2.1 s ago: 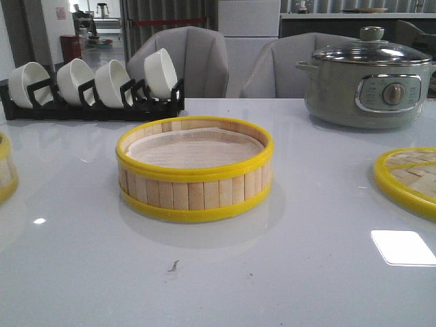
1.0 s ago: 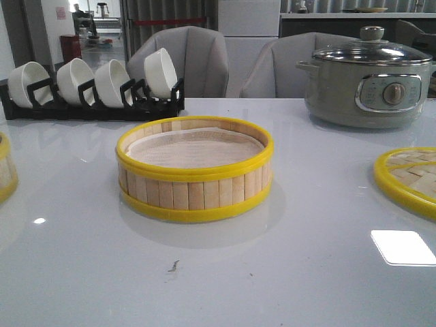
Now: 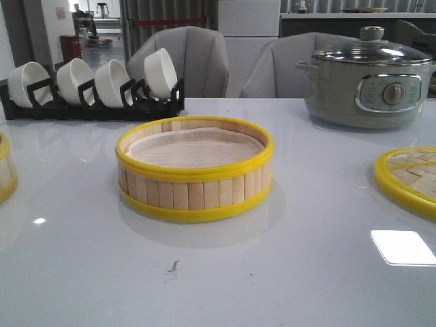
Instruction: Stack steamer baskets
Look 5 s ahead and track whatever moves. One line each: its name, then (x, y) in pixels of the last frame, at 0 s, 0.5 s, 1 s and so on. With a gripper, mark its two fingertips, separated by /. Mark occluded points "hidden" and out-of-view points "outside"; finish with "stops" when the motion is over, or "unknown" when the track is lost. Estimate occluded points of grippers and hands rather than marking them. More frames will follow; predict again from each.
bamboo steamer basket with yellow rims: (0, 167) (0, 167) (0, 167) (0, 167) (0, 167) (0, 167) (0, 167) (0, 167) (0, 167) (2, 164) (70, 103)
robot's left gripper: outside outside outside outside/(11, 117) outside/(25, 162) outside/(27, 168) (4, 188)/(35, 189) (11, 187)/(30, 187) (12, 188)/(30, 188) (18, 187)/(28, 187) (111, 100)/(120, 100)

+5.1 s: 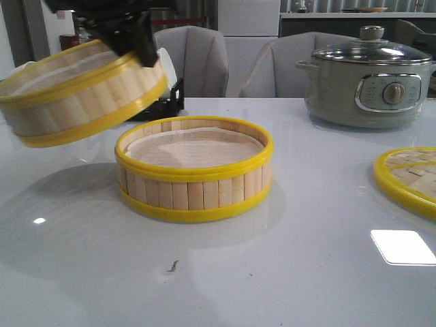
bamboo steamer basket with yellow rims: (82, 93) (183, 125) (198, 124) (187, 125) (188, 125) (192, 129) stops
robot's left gripper: (138, 90)/(148, 91) (263, 139)/(274, 141) (278, 136)/(288, 139) (265, 136)/(275, 139) (264, 136)/(274, 139) (268, 145)/(278, 148) (263, 141)/(287, 148) (263, 97)/(290, 103) (204, 33)/(211, 34) outside outside

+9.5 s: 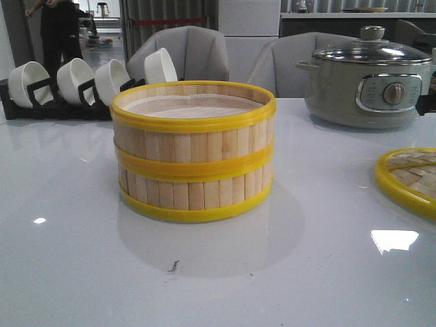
woven steamer lid with yellow rim: (435, 184) (435, 185) (435, 186) (435, 187) (435, 187) (435, 187) (435, 187) (435, 187) (435, 187) (433, 167) (363, 104)
robot's right gripper: outside outside outside outside outside outside outside outside outside outside (389, 61)/(408, 61)

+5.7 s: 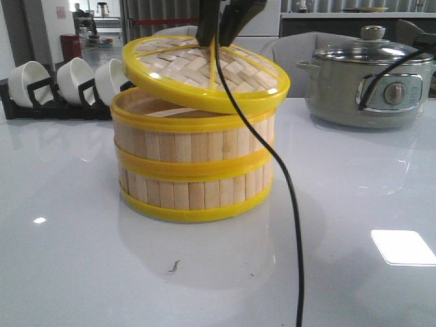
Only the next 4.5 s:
woven steamer lid with yellow rim: (206, 75) (195, 91) stops
robot's right gripper: (221, 27)/(238, 27) (203, 49)/(220, 49) (200, 50)/(216, 49) (200, 50)/(216, 50) (192, 47)/(218, 47) outside outside outside outside outside

